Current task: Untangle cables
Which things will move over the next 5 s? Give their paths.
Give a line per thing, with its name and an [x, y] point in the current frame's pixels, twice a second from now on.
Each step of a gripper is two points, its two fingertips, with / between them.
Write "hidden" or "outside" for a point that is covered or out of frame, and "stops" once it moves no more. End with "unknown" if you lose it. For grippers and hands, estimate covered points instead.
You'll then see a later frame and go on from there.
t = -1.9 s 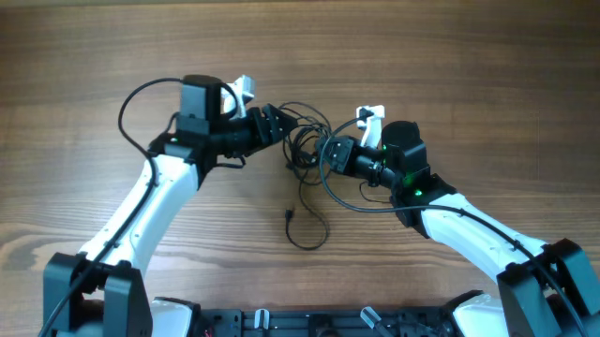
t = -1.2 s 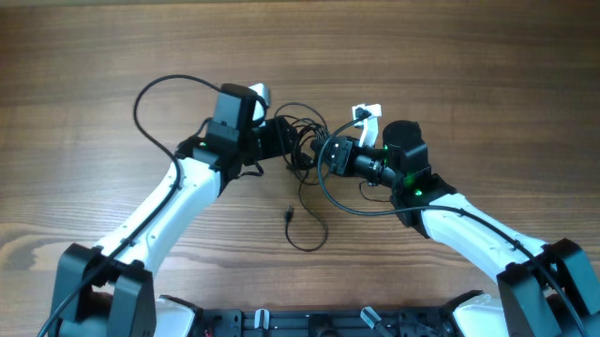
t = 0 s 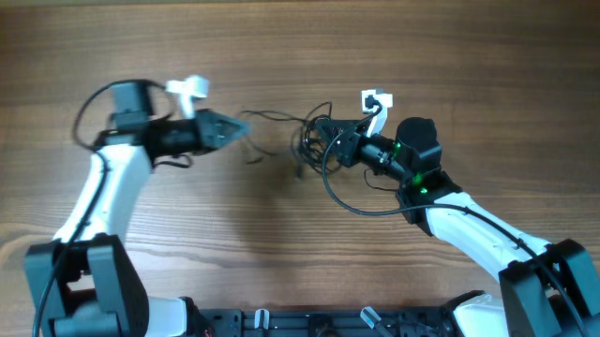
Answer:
black cable: [315, 146] [319, 152] [345, 142] [344, 142] [346, 142] [347, 142] [348, 142] [379, 120] [372, 127] [352, 144] [368, 141]
thin black cable: [311, 144] [309, 146] [337, 144] [334, 144] [334, 144] [336, 142] [337, 141] [362, 118] [360, 131] [337, 153] [304, 163]
black USB cable: [286, 136] [277, 117] [300, 168] [295, 170] [294, 162] [290, 146] [287, 130] [311, 131] [324, 176] [328, 191] [319, 207]
robot's left gripper: [248, 126]/[248, 126] [226, 61]/[226, 61] [179, 80]/[171, 54] [302, 146]/[321, 110] [330, 156]/[337, 124] [337, 146]/[337, 145] [295, 56]/[295, 56] [225, 136]/[242, 101] [258, 135]/[286, 112] [308, 135]/[344, 123] [326, 174]/[334, 172]
robot's right gripper: [318, 124]/[320, 123] [363, 160]/[363, 160] [378, 131]/[379, 131] [370, 132]/[371, 133] [369, 134]/[369, 134] [362, 137]/[362, 137] [373, 145]/[373, 145] [373, 104]/[387, 99] [348, 116]/[357, 98] [354, 97]/[354, 97] [396, 60]/[396, 60]

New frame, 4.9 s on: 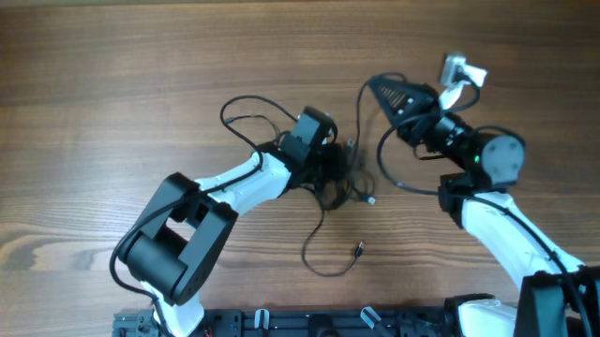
black cable: [356, 150] [414, 104] [450, 131] [417, 154] [450, 150] [448, 142] [473, 144] [484, 145] [480, 145] [480, 144] [487, 140]
thin black cable: [314, 164] [264, 160] [253, 159] [258, 167] [258, 167] [239, 154] [260, 159] [276, 157] stops
black USB cable: [328, 206] [283, 210] [225, 201] [225, 201] [225, 201] [220, 198] [203, 194] [196, 188] [203, 183] stops
robot's left gripper: [337, 169]/[345, 167] [262, 178]/[274, 173] [226, 178]/[239, 169] [228, 171]/[254, 149] [227, 172]/[257, 147] [238, 167]/[239, 167] [216, 172]/[216, 172] [201, 180]/[228, 158] [316, 143]/[339, 159] [361, 142]/[382, 165] [331, 156]/[331, 156]
robot's right gripper: [377, 76]/[377, 76] outside outside [424, 91]/[455, 120] [312, 146]/[333, 157] [312, 114]/[313, 114] [434, 105]/[434, 106] [408, 105]/[409, 105] [400, 111]/[401, 111] [394, 114]/[394, 114] [380, 112]/[380, 112]

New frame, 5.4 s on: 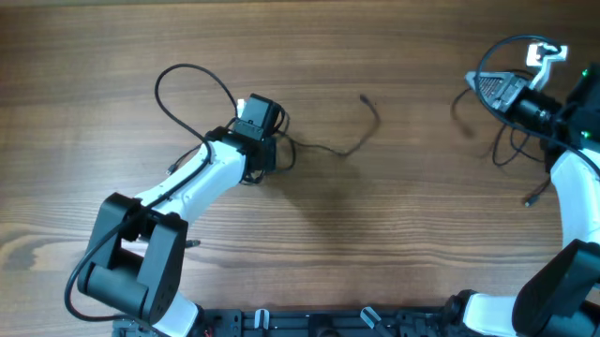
black cable: [516, 140] [525, 164] [527, 168] [521, 153] [565, 176] [591, 183] [592, 187] [590, 192] stops
robot's left gripper: [254, 153]/[255, 153] [255, 162]/[260, 162] [254, 162]/[273, 162] [250, 161]/[279, 161] [244, 161]/[286, 161] [246, 162]/[288, 161] [242, 143]/[285, 137] [155, 164]/[185, 126] [159, 177]/[184, 136] [185, 177]/[209, 140] [232, 179]/[233, 179]
robot's right gripper: [469, 76]/[469, 76] [538, 126]/[547, 138] [500, 121]/[522, 145] [479, 114]/[479, 115] [561, 138]/[562, 139] outside outside [340, 102]/[368, 93] [258, 194]/[271, 168] [270, 168]/[271, 168] [291, 152]/[292, 151]

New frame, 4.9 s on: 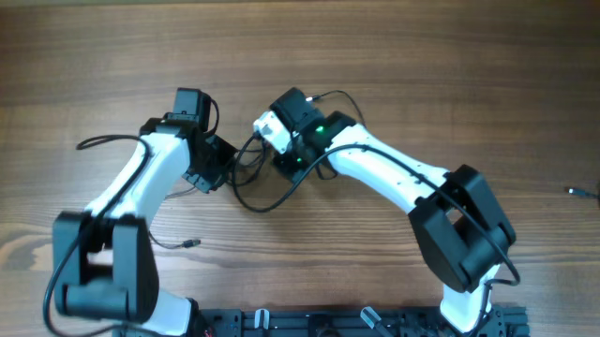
thin black cable: [286, 140] [359, 121] [491, 97] [544, 81] [568, 87] [582, 97] [577, 110] [577, 105] stops
black USB cable: [206, 183] [231, 180] [260, 179] [267, 184] [288, 176] [305, 168] [327, 167] [331, 173] [328, 173] [325, 180] [410, 105]
robot's left gripper: [229, 175]/[232, 172] [175, 182]/[175, 182] [124, 207]/[124, 207] [169, 176]/[169, 176] [230, 136]/[230, 136] [230, 137]/[230, 137] [289, 131]/[289, 131] [261, 161]/[300, 155] [173, 136]/[206, 109] stops
robot's right gripper: [281, 162]/[282, 162] [461, 71]/[462, 71] [593, 59]/[593, 60] outside outside [537, 49]/[576, 56] [497, 43]/[532, 70] [373, 92]/[413, 110] [296, 146]/[331, 169] [314, 162]/[314, 162] [427, 63]/[427, 63]

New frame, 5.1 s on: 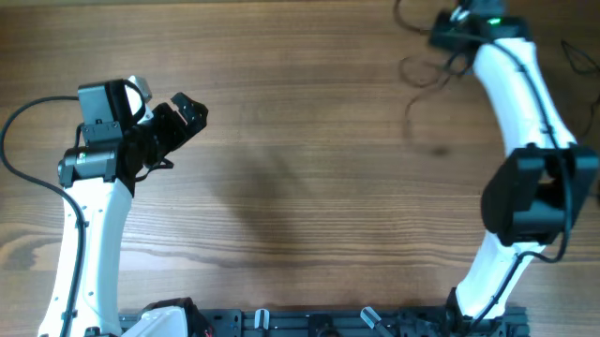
black USB cable: [431, 86] [455, 69] [472, 58] [475, 57] [471, 55] [466, 51] [461, 49] stops
robot's right gripper: [456, 23]/[457, 23] [494, 16]/[494, 16] [487, 40]/[527, 59] [538, 20]/[566, 41] [474, 25]/[479, 27] outside [459, 15]/[519, 23] [439, 150]/[491, 162] [456, 206]/[491, 235] [461, 208]/[496, 239] [444, 167]/[485, 184]

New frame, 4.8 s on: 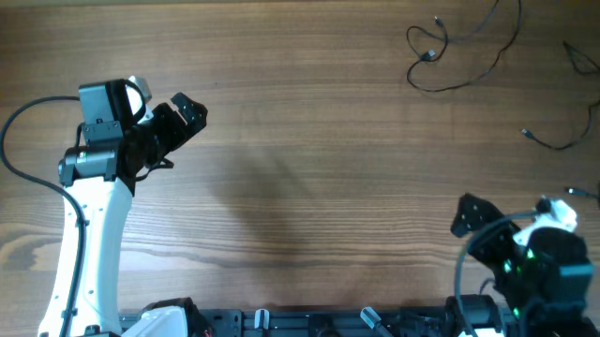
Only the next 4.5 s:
robot's left gripper: [172, 137]/[205, 110] [172, 137]/[205, 110] [172, 137]/[205, 110] [172, 137]/[205, 110] [172, 137]/[205, 110] [158, 138]/[199, 117] [172, 180]/[216, 177] [177, 176]/[222, 180] [175, 176]/[224, 183] [157, 178]/[207, 179]
robot's right gripper: [463, 194]/[502, 224] [445, 166]/[488, 170] [439, 167]/[482, 168] [432, 171]/[478, 171] stops

